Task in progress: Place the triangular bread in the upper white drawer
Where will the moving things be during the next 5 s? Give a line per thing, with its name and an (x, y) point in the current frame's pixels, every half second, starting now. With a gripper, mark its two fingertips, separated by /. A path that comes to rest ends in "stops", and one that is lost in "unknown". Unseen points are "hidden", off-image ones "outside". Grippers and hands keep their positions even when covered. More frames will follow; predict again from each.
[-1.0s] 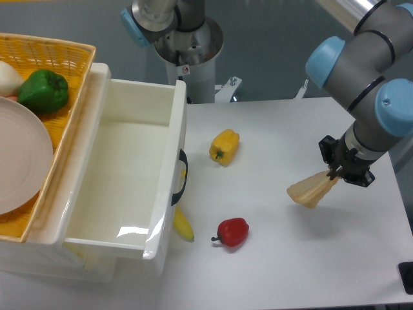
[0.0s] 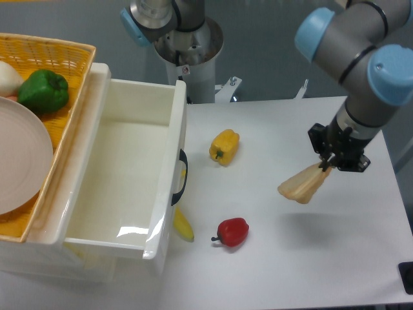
triangular bread slice: (304, 184) (274, 164) (244, 144) (207, 134) (164, 131) (148, 146) (139, 157) (143, 171) (147, 186) stops
gripper: (325, 167)/(325, 167) (293, 145)/(293, 145) (265, 119)/(265, 119) (227, 87)/(227, 87) (175, 98)/(175, 98) (165, 121)/(165, 121) (150, 128)/(145, 125) (166, 136)/(130, 115) (205, 142)/(167, 126) (255, 135)/(216, 120) (296, 151)/(259, 134)

